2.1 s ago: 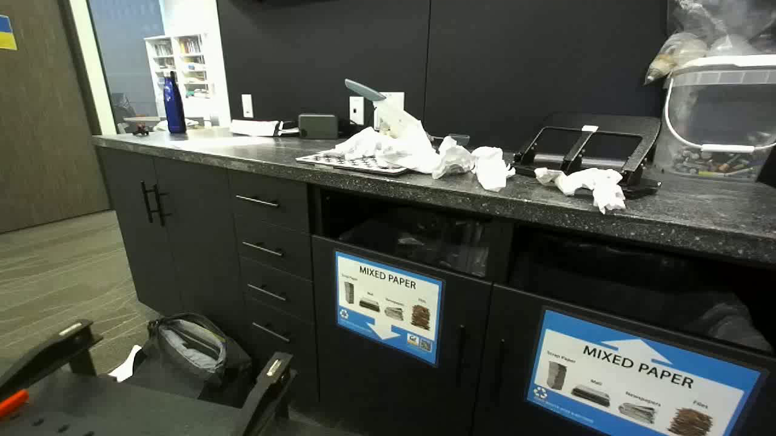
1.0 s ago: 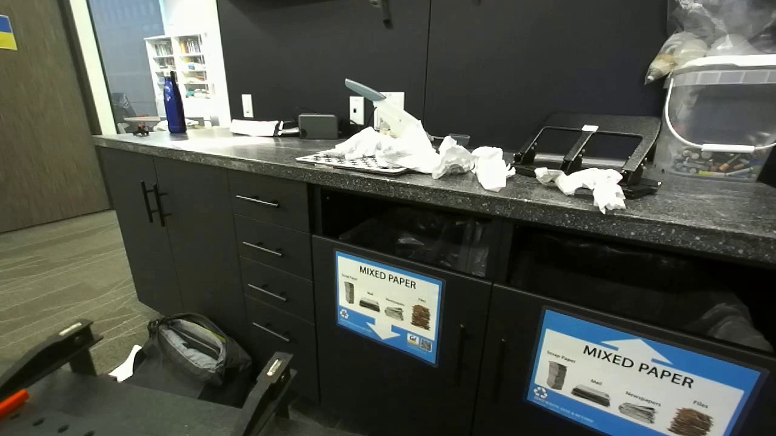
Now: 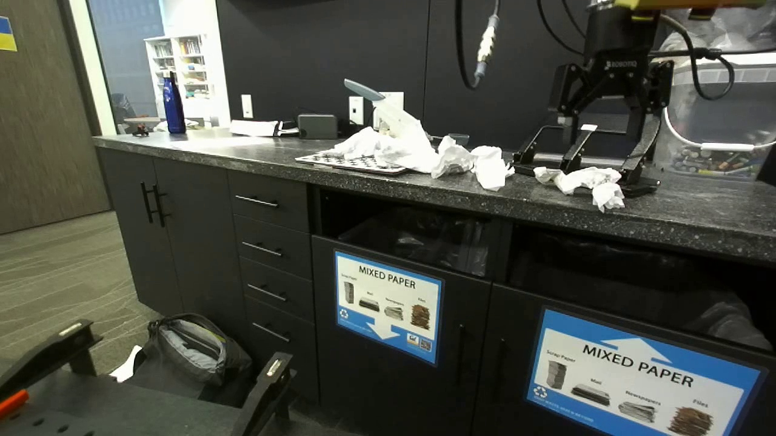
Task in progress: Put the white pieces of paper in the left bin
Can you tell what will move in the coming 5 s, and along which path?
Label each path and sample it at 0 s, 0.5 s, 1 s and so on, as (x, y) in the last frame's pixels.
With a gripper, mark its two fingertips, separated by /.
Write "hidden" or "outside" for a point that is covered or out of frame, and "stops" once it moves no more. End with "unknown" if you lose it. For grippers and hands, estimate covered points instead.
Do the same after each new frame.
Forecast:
twisted white crumpled paper: (584, 187) (584, 187) (586, 187) (592, 187) (589, 192) (562, 208) (481, 245) (394, 316) (385, 307) hidden hidden
gripper: (632, 142)/(574, 145) (639, 176)/(586, 179) (641, 190)/(600, 192) (622, 204)/(611, 204) (639, 204)/(632, 204) (624, 213)/(617, 213) (499, 261)/(494, 260) (397, 327)/(393, 326) (389, 313)/(387, 312) (396, 278)/(394, 277) (421, 254)/(419, 253)

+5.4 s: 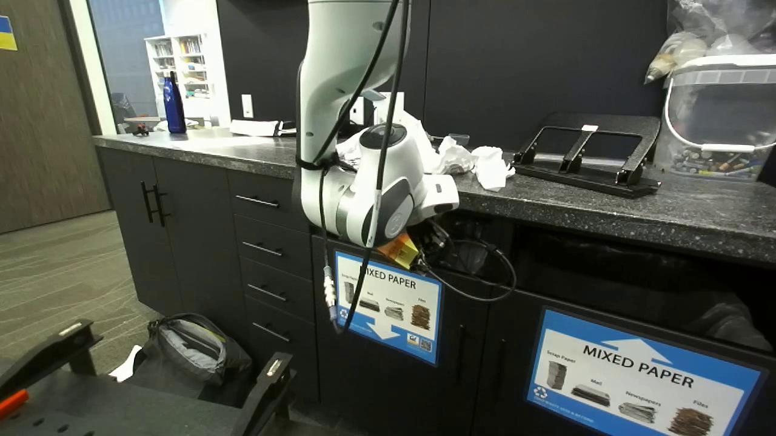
crumpled white paper: (491, 167) (491, 167) (491, 167) (491, 167) (491, 167) (491, 167) (491, 167) (491, 167) (491, 167) (501, 169) (524, 173)
gripper: (425, 252)/(423, 251) (434, 255)/(421, 248) (441, 256)/(411, 241) (423, 260)/(389, 244) (432, 233)/(388, 225) (491, 152)/(441, 165) (516, 128)/(468, 143) (527, 152)/(480, 158) (516, 167)/(471, 169) (506, 182)/(480, 182) (507, 184)/(504, 185)

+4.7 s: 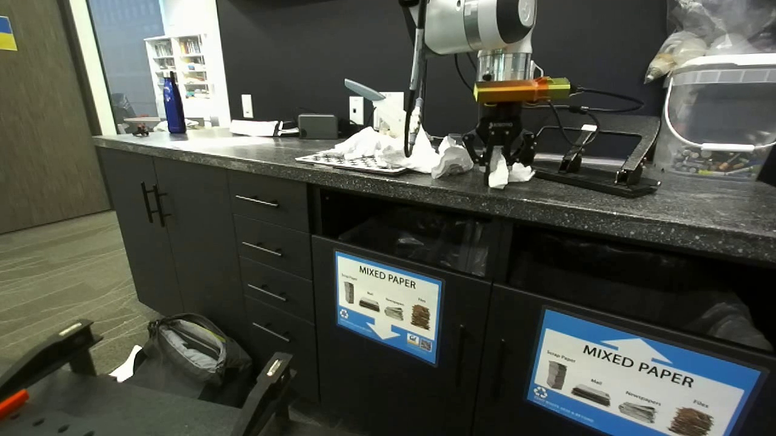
crumpled white paper: (507, 170) (532, 177) (519, 192) (476, 212) (424, 232) (386, 246) (407, 234) (423, 229) hidden hidden hidden
gripper: (502, 184)/(488, 184) (517, 188)/(513, 188) (498, 202)/(494, 202) (442, 248)/(438, 248) (365, 287)/(361, 287) (364, 258)/(361, 258) (390, 241)/(387, 241) (405, 235)/(403, 235) (417, 241)/(403, 240) (427, 236)/(394, 233) (424, 235)/(383, 233)

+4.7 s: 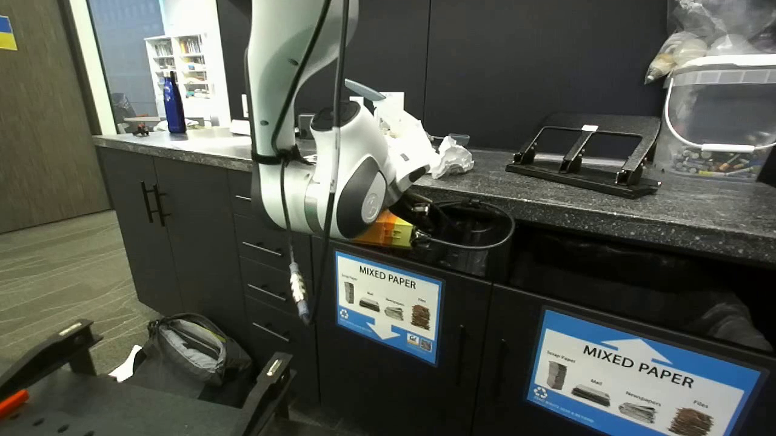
crumpled white paper: (452, 159) (452, 159) (452, 159) (452, 159) (452, 159) (452, 159) (458, 159) (470, 159) (485, 159) (488, 171) (424, 211)
gripper: (426, 231)/(388, 228) (419, 238)/(375, 237) (433, 179)/(383, 184) (428, 118)/(382, 119) (461, 143)/(419, 143) (479, 158)/(438, 159) (483, 169)/(450, 170) (474, 175)/(464, 175) (486, 180)/(482, 180) (496, 194)/(491, 194) (420, 241)/(415, 240)

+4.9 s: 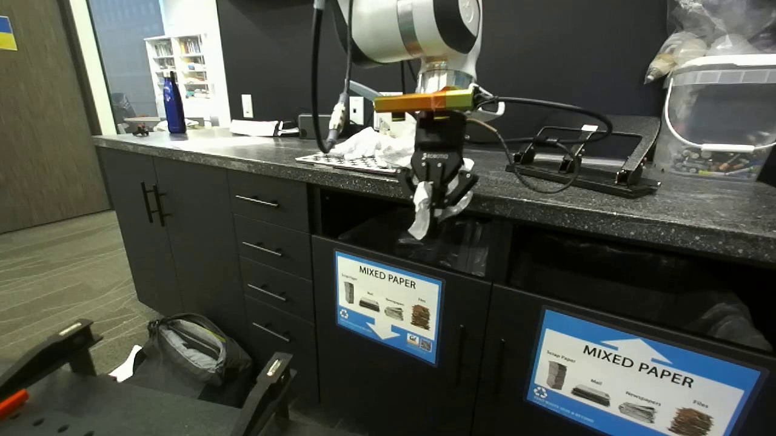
crumpled white paper: (435, 203) (349, 261) (341, 262) (355, 260) (383, 241) (395, 235) (405, 232) hidden hidden hidden hidden
gripper: (432, 232)/(427, 231) (345, 293)/(340, 292) (338, 290)/(333, 289) (353, 286)/(349, 284) (387, 252)/(384, 251) (395, 246)/(392, 245) (401, 242)/(398, 241) (411, 247)/(399, 243) (421, 247)/(391, 239) (398, 249)/(364, 241) (397, 243)/(362, 238)

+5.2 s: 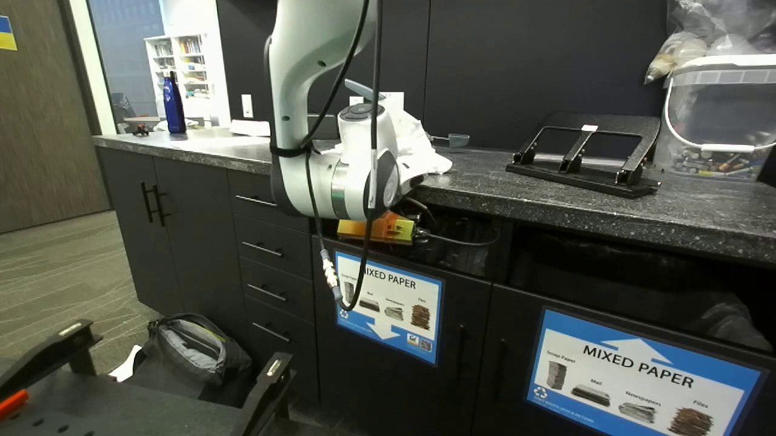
large crumpled white paper: (413, 151) (413, 151) (413, 151) (413, 151) (413, 151) (414, 153) (417, 155) (427, 154) (426, 173) (404, 202) (383, 225)
gripper: (410, 244)/(374, 240) (408, 244)/(367, 242) (375, 213)/(327, 211) (374, 130)/(334, 126) (394, 153)/(365, 148) (416, 161)/(392, 156) (416, 166)/(406, 165) (431, 160)/(426, 160) (431, 179)/(424, 180) (406, 226)/(397, 225) (379, 249)/(372, 248)

